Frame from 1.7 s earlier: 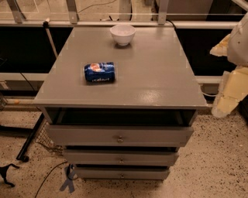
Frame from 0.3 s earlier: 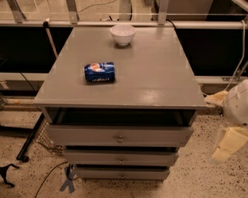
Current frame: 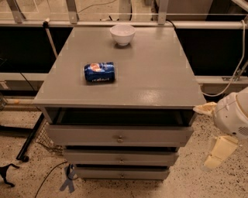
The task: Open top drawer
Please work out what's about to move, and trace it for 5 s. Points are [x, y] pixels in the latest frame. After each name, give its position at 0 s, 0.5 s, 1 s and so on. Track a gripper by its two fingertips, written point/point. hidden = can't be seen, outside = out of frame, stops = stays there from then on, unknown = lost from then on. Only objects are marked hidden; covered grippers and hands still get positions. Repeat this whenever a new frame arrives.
white robot gripper with yellow fingers: [193, 109]/[203, 168] [190, 113]/[199, 172] [178, 119]/[185, 177] [167, 124]/[170, 180] [162, 122]/[163, 176] [157, 119]/[157, 172] [153, 117]/[151, 167] [150, 115]/[147, 163] [148, 114]/[144, 160] [147, 114]/[143, 158] [145, 114]/[141, 156]

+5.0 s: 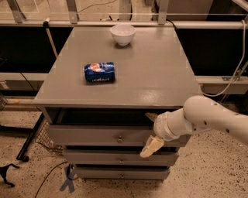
gray wooden drawer: [120, 127] [120, 127] [120, 129] [119, 132] [119, 135] [119, 136] [119, 138] stops
white robot gripper with yellow fingers: [145, 114]/[141, 156] [142, 119]/[139, 147] [141, 125]/[139, 142] [141, 130]/[140, 142] [141, 135]/[141, 147] [141, 136]/[141, 149] [141, 141]/[141, 154] [142, 142]/[141, 155] [142, 144]/[141, 157] stops

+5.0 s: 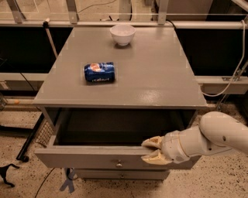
gray wooden drawer: [119, 140] [119, 141] [119, 142] [119, 143] [119, 143] [119, 143] [119, 143] [119, 144] [119, 146] [118, 148] [118, 149]
white robot gripper with yellow fingers: [141, 145]/[141, 158] [142, 146]/[142, 160] [142, 148]/[142, 162] [142, 150]/[142, 165] [144, 143]/[144, 178] [146, 136]/[147, 189] [144, 143]/[144, 180] [141, 151]/[140, 170] [142, 156]/[141, 171] [142, 159]/[141, 174] [142, 161]/[141, 177]

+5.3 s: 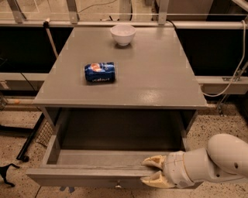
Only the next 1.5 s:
white robot gripper with yellow fingers: [141, 163]/[141, 179] [144, 157]/[144, 186] [148, 151]/[148, 193] [150, 147]/[150, 196]

